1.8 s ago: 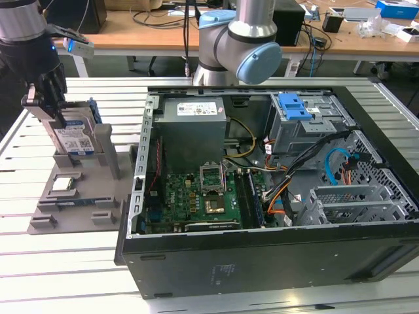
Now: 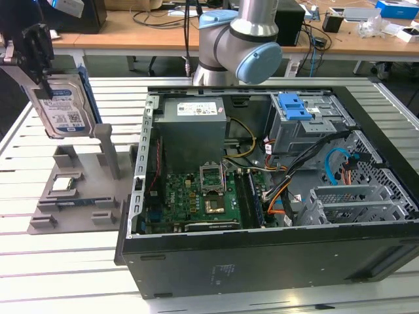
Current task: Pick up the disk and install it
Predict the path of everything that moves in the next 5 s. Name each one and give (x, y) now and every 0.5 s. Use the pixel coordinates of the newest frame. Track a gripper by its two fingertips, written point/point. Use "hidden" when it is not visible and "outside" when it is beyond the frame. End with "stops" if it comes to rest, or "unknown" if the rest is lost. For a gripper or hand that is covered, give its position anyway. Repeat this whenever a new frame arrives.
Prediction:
hard disk in blue caddy: (63, 103) (62, 100) (60, 96) (59, 92) (57, 88) (56, 84) (54, 81) (53, 78) (51, 74) (49, 68) (46, 61)
gripper: (47, 86)/(42, 94) (44, 81)/(39, 89) (43, 77)/(37, 85) (41, 75)/(36, 83) (40, 71)/(34, 79) (38, 67)/(32, 75) (36, 63)/(30, 71) (35, 60)/(29, 68) (33, 56)/(27, 64) (29, 47)/(22, 55) (26, 42)/(20, 50)

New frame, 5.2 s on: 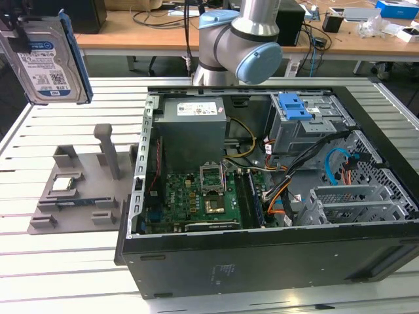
hard disk in blue caddy: (46, 60) (43, 53) (41, 48) (40, 44) (39, 40) (38, 36) (36, 32) (34, 26) (32, 21) (31, 19) (37, 19)
gripper: (25, 40)/(19, 47) (22, 32)/(15, 40) (20, 28)/(13, 35) (18, 23)/(10, 31) (16, 19)/(8, 26) (14, 16)/(7, 23) (12, 11)/(4, 18) (8, 3)/(0, 9) outside stops

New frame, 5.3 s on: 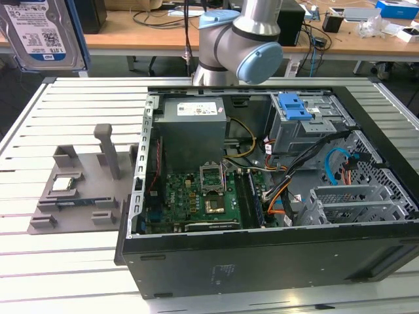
hard disk in blue caddy: (40, 19) (51, 19) (64, 19) (77, 19) (90, 19) (104, 19) (121, 19) (134, 19) (147, 19) (161, 19) (175, 19)
gripper: outside/(7, 1) outside/(24, 1) outside/(37, 1) outside/(51, 1) outside/(65, 2) outside/(82, 2) outside/(100, 2) outside/(115, 2) outside/(128, 3) outside/(144, 3) outside/(157, 3)

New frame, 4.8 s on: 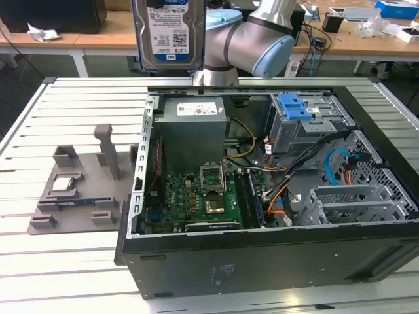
hard disk in blue caddy: (169, 19) (185, 19) (203, 19) (220, 19) (233, 19) (243, 20) (247, 20) (248, 20) (250, 23) (252, 27) (254, 32)
gripper: outside/(152, 3) outside/(167, 3) outside/(186, 4) outside/(209, 4) outside/(224, 5) outside/(234, 6) outside/(236, 6) outside/(237, 6) (235, 3)/(238, 9) (237, 7)/(240, 13) (238, 10)/(241, 17)

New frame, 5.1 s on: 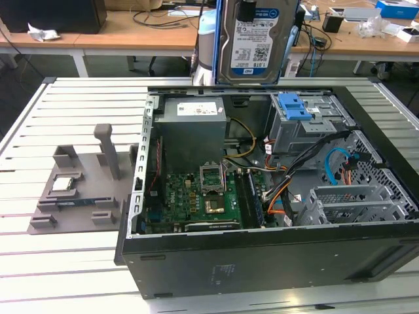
hard disk in blue caddy: (254, 33) (256, 38) (259, 42) (262, 47) (265, 52) (267, 56) (269, 59) (271, 63) (274, 69) (277, 76) (282, 85)
gripper: (238, 10)/(242, 17) (240, 15)/(244, 23) (242, 18)/(246, 27) (244, 23)/(248, 32) (245, 27)/(249, 36) (247, 30)/(251, 40) (248, 33)/(252, 43) (249, 36)/(254, 47) (251, 41)/(256, 52) (254, 49)/(260, 60) (258, 57)/(264, 70)

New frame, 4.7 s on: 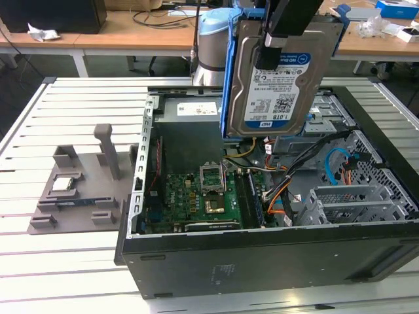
hard disk in blue caddy: (279, 79) (284, 89) (288, 99) (292, 111) (296, 117) (303, 121) (309, 125) (313, 127) (320, 130) (328, 132) (336, 135)
gripper: (255, 51)/(261, 64) (259, 60)/(265, 74) (263, 69)/(269, 84) (265, 84)/(272, 100) (270, 89)/(277, 106) (278, 93)/(286, 109) (285, 97)/(293, 114) (292, 100)/(300, 116) (299, 105)/(307, 121) (310, 107)/(319, 124) (317, 109)/(326, 125)

